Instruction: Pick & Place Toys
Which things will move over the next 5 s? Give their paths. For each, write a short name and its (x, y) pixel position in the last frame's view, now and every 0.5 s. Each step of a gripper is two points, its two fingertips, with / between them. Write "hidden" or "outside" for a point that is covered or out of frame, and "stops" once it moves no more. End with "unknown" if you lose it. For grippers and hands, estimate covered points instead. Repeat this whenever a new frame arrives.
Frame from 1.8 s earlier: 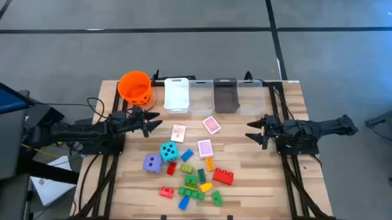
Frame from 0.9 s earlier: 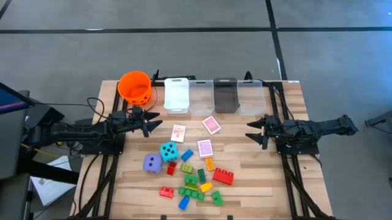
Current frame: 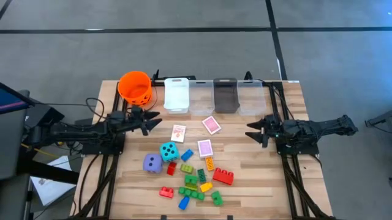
robot's left gripper: (161, 113)/(162, 119) (159, 109)/(157, 111) (158, 106)/(155, 106) (158, 107)/(155, 107) (159, 108)/(156, 110) (159, 109)/(156, 110) (160, 110)/(158, 111) stops
robot's right gripper: (245, 132)/(247, 125) (246, 126)/(247, 125) (245, 131)/(246, 123) (235, 136)/(236, 125) (208, 137)/(208, 126) (189, 146)/(185, 135) (187, 141)/(184, 130) (187, 140)/(185, 131) (187, 140)/(184, 128) (185, 144)/(182, 131) (183, 144)/(181, 131)

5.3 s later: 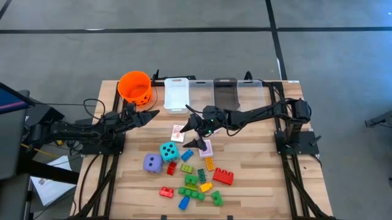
robot's right gripper: (182, 146)/(180, 133) (181, 142)/(180, 127) (175, 141)/(175, 128) (177, 154)/(174, 139) (178, 157)/(173, 142) (178, 156)/(173, 141) (178, 155)/(174, 140) (177, 154)/(174, 140) (172, 155)/(168, 141) (173, 160)/(169, 146) (173, 159)/(168, 145)

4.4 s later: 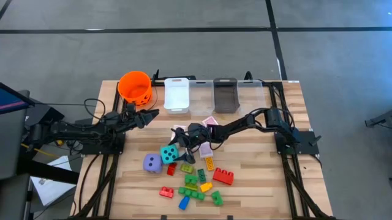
teal die: (170, 154) (169, 151) stops
robot's right gripper: (173, 160)/(169, 145) (173, 159)/(169, 145) (167, 154)/(164, 140) (169, 154)/(166, 140) (169, 153)/(166, 138) (169, 153)/(166, 139) (169, 153)/(167, 138) (166, 150)/(164, 135) (167, 151)/(166, 136) (170, 154)/(169, 139) (169, 154)/(168, 140)

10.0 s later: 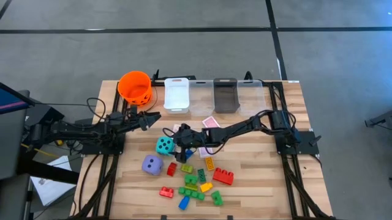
teal die: (165, 146) (163, 147) (160, 149) (159, 148) (159, 143) (165, 134) (174, 121) (183, 106) (192, 91) (199, 93) (199, 95)
robot's left gripper: (160, 113)/(161, 115) (160, 113)/(161, 115) (160, 113)/(161, 115) (160, 113)/(162, 115) (160, 113)/(162, 116) (158, 108)/(160, 113) (160, 115)/(158, 120) (160, 118)/(159, 123) (160, 117)/(159, 121) (158, 111)/(158, 114) (148, 99)/(142, 103)
robot's right gripper: (168, 152)/(172, 137) (168, 152)/(171, 136) (163, 157)/(166, 141) (161, 155)/(165, 140) (162, 148)/(167, 138) (166, 140)/(171, 129) (181, 124)/(188, 113) (200, 98)/(210, 90) (194, 89)/(204, 83) (196, 91)/(207, 84) (190, 95)/(198, 82)

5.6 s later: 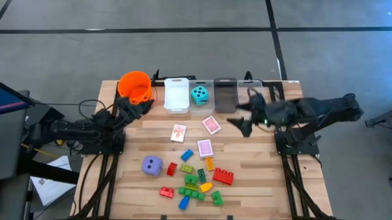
robot's left gripper: (155, 101)/(150, 102) (185, 126)/(180, 136) (174, 119)/(176, 132) (174, 115)/(177, 126) (174, 114)/(177, 125) (176, 112)/(178, 122) (176, 113)/(179, 119) stops
robot's right gripper: (227, 121)/(235, 109) (214, 148)/(221, 140) (219, 148)/(229, 141) (210, 156)/(220, 149) (225, 149)/(235, 144) (232, 140)/(234, 135) (230, 151)/(232, 143) (220, 160)/(223, 147) (213, 165)/(217, 155) (207, 157)/(211, 148) (206, 151)/(211, 144)

